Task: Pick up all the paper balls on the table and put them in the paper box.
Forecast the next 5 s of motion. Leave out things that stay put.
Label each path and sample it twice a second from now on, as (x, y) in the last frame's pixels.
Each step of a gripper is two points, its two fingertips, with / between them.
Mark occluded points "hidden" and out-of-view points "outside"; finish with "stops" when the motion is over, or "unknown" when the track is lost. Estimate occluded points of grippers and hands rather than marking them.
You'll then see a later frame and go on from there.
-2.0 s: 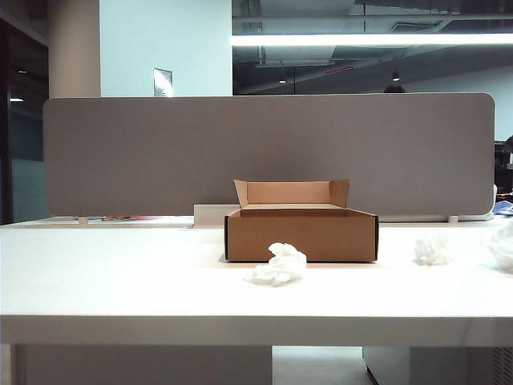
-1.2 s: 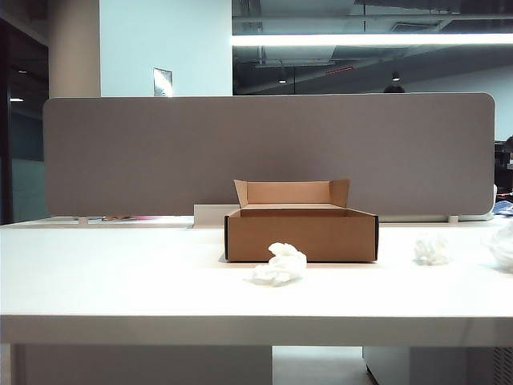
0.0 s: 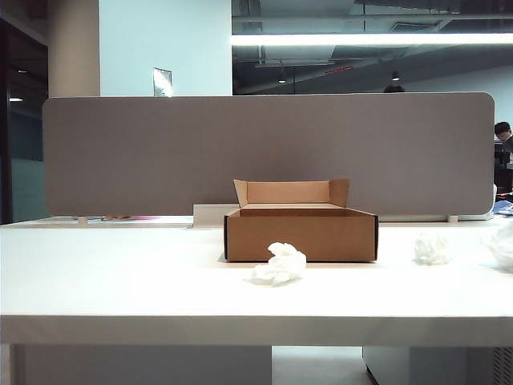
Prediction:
white crumpled paper ball: (278, 265) (278, 265) (278, 265) (278, 265) (278, 265) (278, 265) (279, 266) (283, 267) (280, 234) (277, 196) (269, 222)
white crumpled paper ball: (504, 246) (504, 246) (504, 246) (504, 246) (504, 246) (504, 246) (503, 246) (500, 243) (437, 216) (367, 186) (320, 178)
robot's left gripper: outside outside outside/(13, 76) (118, 109)/(131, 99) (205, 179)/(234, 160) (256, 232)/(295, 220) (267, 272)/(310, 269) (287, 276)/(291, 276) (308, 200)/(310, 199) (270, 163)/(272, 163) (264, 185)/(287, 185)
robot's right gripper: outside (503, 60)/(504, 60) outside (497, 207)/outside (490, 242)/outside (489, 256)/outside (490, 261)/outside (511, 263)/outside (469, 201)/(471, 201) (361, 148)/(362, 148) (315, 184)/(326, 188)

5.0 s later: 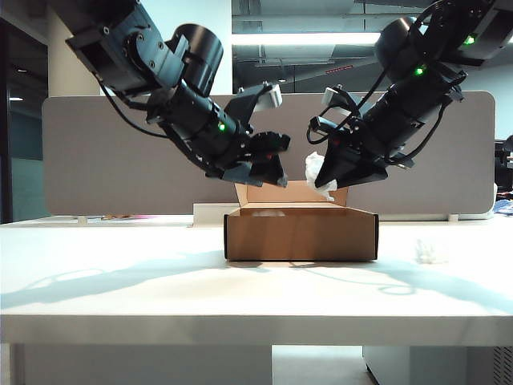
white crumpled paper ball: (320, 174) (323, 231) (323, 231) (323, 231) (323, 231) (324, 231) (329, 233) stops
white crumpled paper ball: (432, 249) (432, 249) (432, 249) (430, 247) (407, 218) (351, 151) (309, 219) (304, 228) stops
robot's left gripper: (264, 184)/(287, 184) (250, 153)/(289, 148) (250, 160)/(287, 152) (247, 169)/(285, 160) (247, 170)/(285, 161) (247, 170)/(284, 161) (230, 162)/(267, 155) (175, 129)/(182, 129) (130, 124)/(133, 123) (80, 119)/(83, 118) (28, 60)/(30, 59)
robot's right gripper: (315, 185)/(326, 188) (334, 151)/(376, 159) (402, 209)/(452, 212) (414, 258)/(449, 259) (421, 234)/(422, 234) (353, 148)/(354, 148) (306, 171)/(349, 183) (374, 119)/(374, 119) (488, 135)/(489, 135) outside outside

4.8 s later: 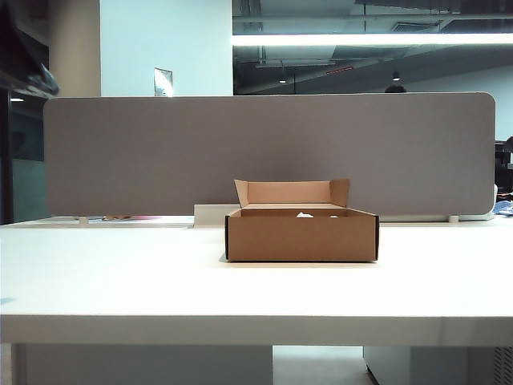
robot's left gripper: (47, 91)/(50, 90) (11, 26)/(14, 24) outside outside outside outside outside outside outside stops

